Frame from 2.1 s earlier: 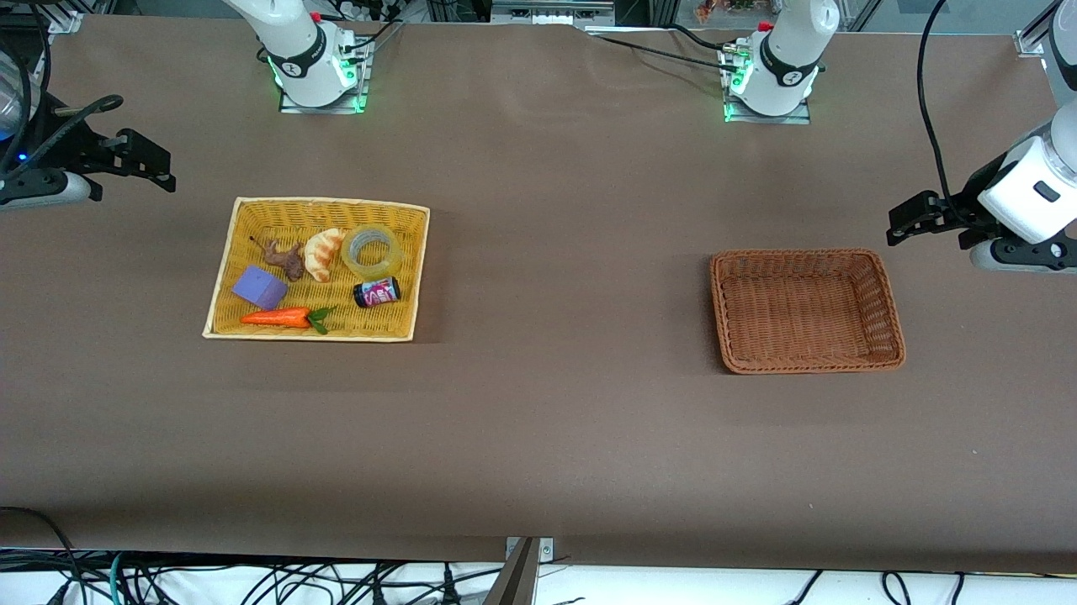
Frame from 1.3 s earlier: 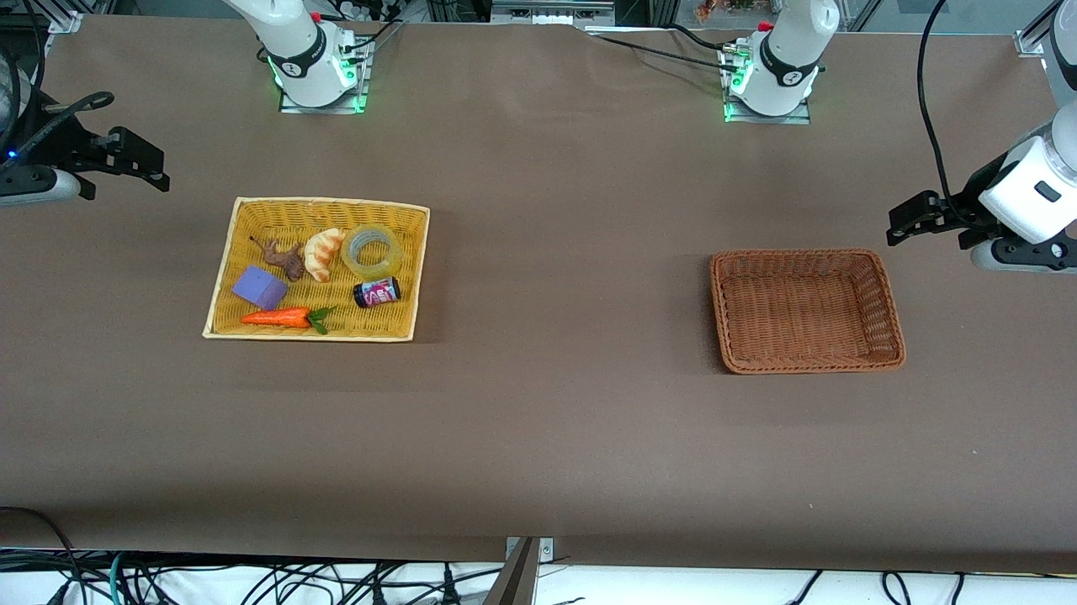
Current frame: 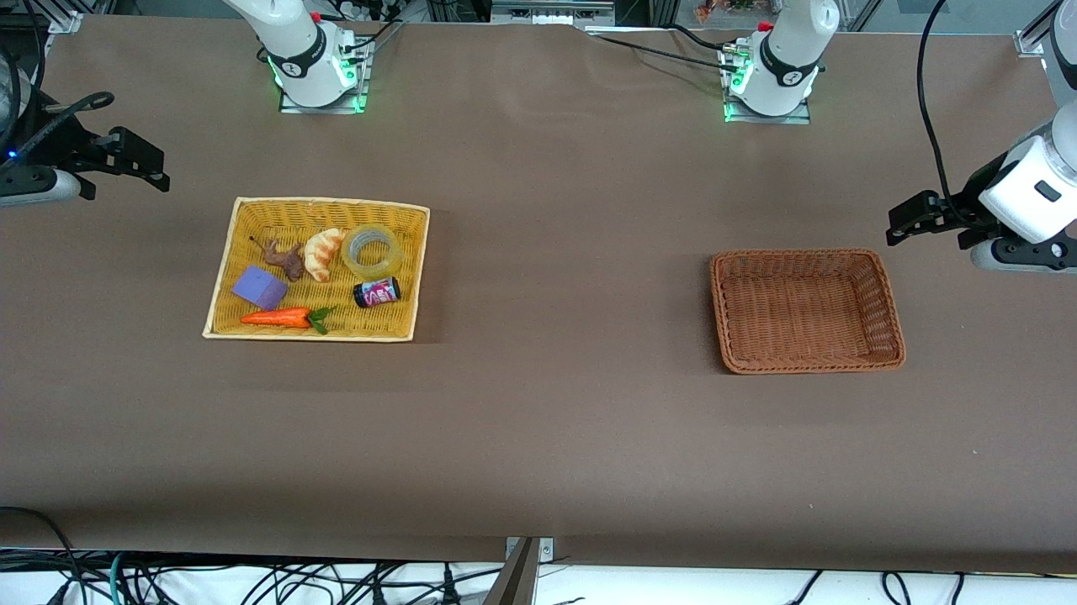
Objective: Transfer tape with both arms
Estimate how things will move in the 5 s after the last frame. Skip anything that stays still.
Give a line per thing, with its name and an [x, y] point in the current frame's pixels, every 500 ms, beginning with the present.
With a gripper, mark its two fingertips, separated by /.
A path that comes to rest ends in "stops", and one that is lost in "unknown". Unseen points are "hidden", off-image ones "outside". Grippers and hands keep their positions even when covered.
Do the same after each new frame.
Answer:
robot's left gripper: [891, 238]/[958, 242] [891, 238]/[958, 242] [891, 238]/[958, 242] [891, 238]/[958, 242] [891, 238]/[958, 242] [893, 238]/[959, 242] [886, 241]/[951, 246] [877, 252]/[940, 256] stops
robot's right gripper: [96, 193]/[165, 186] [96, 193]/[165, 186] [96, 193]/[165, 186] [96, 193]/[165, 186] [96, 193]/[165, 186] [96, 193]/[165, 186] [99, 192]/[168, 184] [129, 201]/[194, 192] [218, 221]/[277, 212] [289, 244]/[340, 236] [315, 251]/[362, 246]

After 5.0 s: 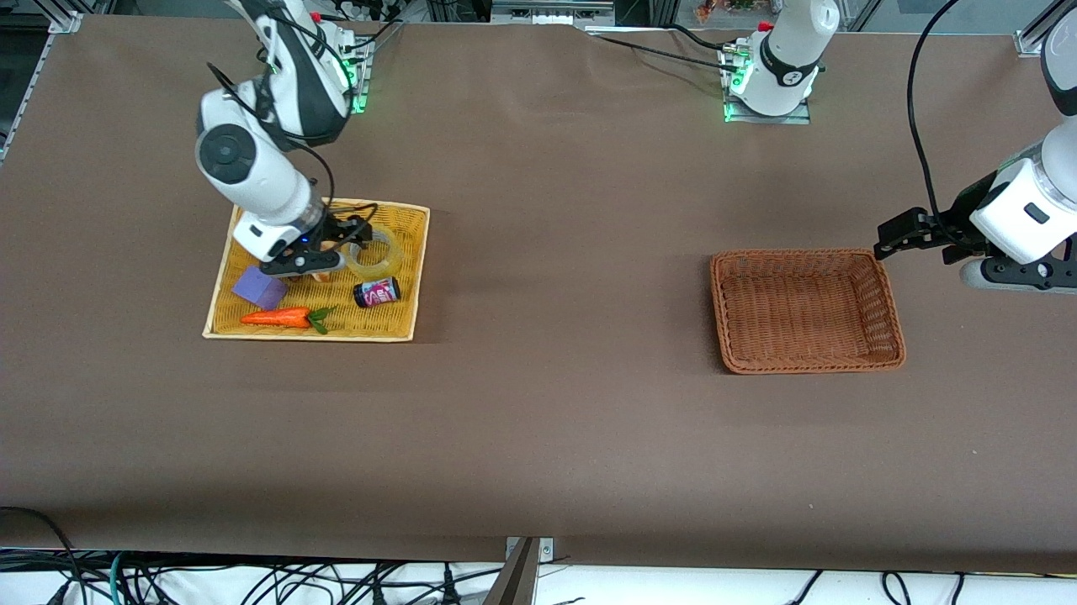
yellow tape roll: [372, 252] [372, 252] [372, 252] [372, 253] [401, 249] [468, 236] [516, 233] [546, 240] [572, 245] stops
robot's left gripper: [879, 252]/[942, 257] [879, 252]/[942, 257] [879, 252]/[942, 257] [879, 252]/[942, 257] [879, 252]/[942, 257] [879, 252]/[943, 257] [879, 252]/[943, 257] [879, 252]/[943, 257] [878, 251]/[941, 256] [788, 227]/[848, 242] [646, 215]/[693, 240]
robot's right gripper: [313, 251]/[360, 245] [352, 247]/[395, 245] [370, 254]/[411, 253] [387, 254]/[399, 254] [377, 250]/[389, 250] [460, 230]/[471, 230] [568, 231]/[578, 234] [591, 244]/[600, 246] [573, 255]/[605, 264] [493, 275]/[544, 281] [285, 246]/[349, 238]

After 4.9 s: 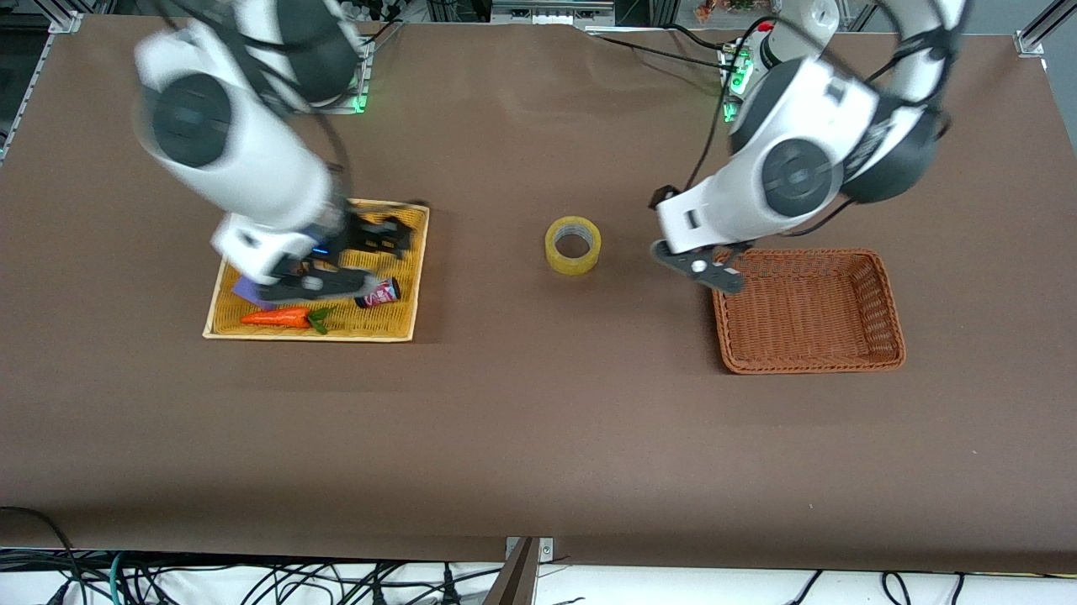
yellow tape roll: [572, 245] [572, 245] [572, 245] [574, 246] [647, 262] [721, 277] [791, 293] [783, 299] stops
robot's left gripper: [664, 213]/[713, 237] [585, 226]/[624, 253] [566, 234]/[601, 258] [578, 254]/[602, 274] [605, 267]/[612, 274] [705, 283]/[713, 292] [805, 313]/[811, 322] [789, 314]/[807, 341] [805, 293]/[854, 334] [823, 261]/[888, 273] [836, 234]/[901, 238]
robot's right gripper: [332, 258]/[395, 252] [136, 185]/[207, 175] [94, 191]/[164, 183] [89, 192]/[160, 185] [81, 193]/[153, 187] stops

